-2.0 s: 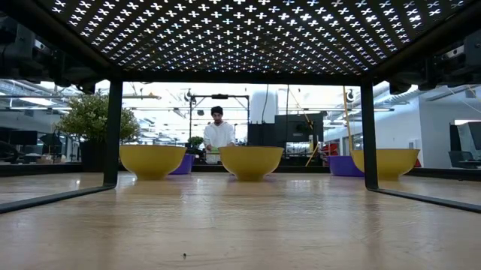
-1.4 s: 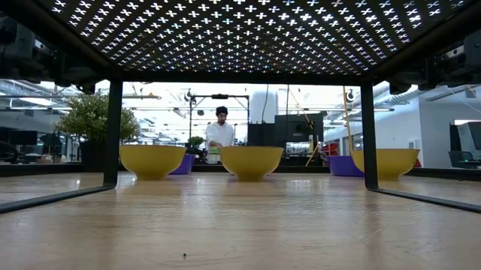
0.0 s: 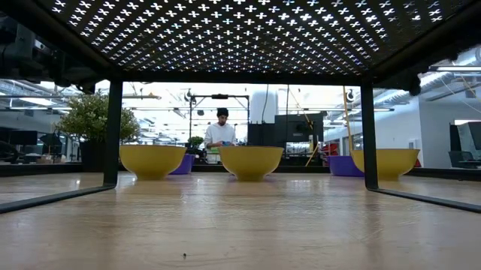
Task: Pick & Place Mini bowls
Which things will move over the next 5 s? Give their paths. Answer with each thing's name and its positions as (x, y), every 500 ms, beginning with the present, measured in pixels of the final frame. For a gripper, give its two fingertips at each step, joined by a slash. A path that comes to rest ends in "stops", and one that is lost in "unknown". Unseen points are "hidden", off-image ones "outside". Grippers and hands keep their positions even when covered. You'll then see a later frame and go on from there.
right gripper: (374, 81)/(392, 86) (397, 130)/(417, 135) (404, 159)/(426, 164) (399, 163)/(419, 169) (395, 162)/(416, 165) (394, 161)/(413, 162) (396, 160)/(410, 161) (399, 159)/(406, 160) outside outside outside

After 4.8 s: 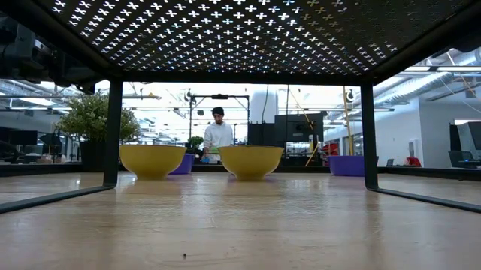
left gripper: (91, 93)/(107, 81) (92, 82)/(108, 73) (92, 80)/(108, 72) (92, 79)/(108, 70) (92, 77)/(108, 68) (91, 74)/(107, 65) outside outside outside outside outside

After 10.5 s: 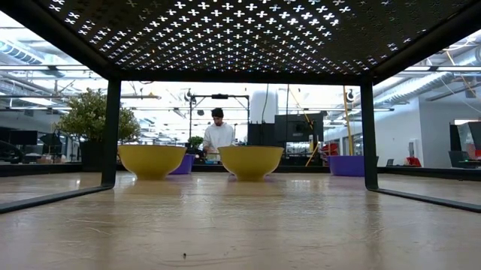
yellow bowl with patterned interior: (250, 162) (250, 162) (250, 162) (250, 162) (265, 162) (271, 162) (271, 162) (271, 162) (271, 162) (268, 161) (266, 160)
right gripper: outside outside (269, 136)/(281, 143) (274, 151)/(287, 157) (285, 156)/(299, 158) (286, 157)/(302, 159) (285, 161)/(300, 163) (286, 163)/(300, 166) (286, 162)/(299, 165) (286, 157)/(296, 159) (286, 153)/(293, 153)

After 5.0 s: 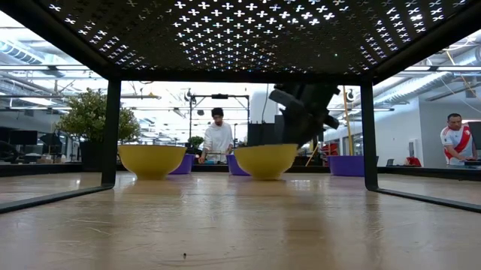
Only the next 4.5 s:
yellow bowl with patterned interior: (266, 160) (266, 162) (266, 162) (271, 162) (272, 163) (267, 161) (255, 155) (250, 148) (238, 129) (235, 113)
right gripper: (286, 153)/(293, 153) (283, 154)/(291, 154) (287, 157)/(294, 159) (289, 158)/(296, 159) (286, 154)/(292, 155) (276, 148)/(280, 150) (264, 140)/(268, 141) (258, 131)/(262, 133) (248, 112)/(252, 114) (247, 96)/(250, 99)

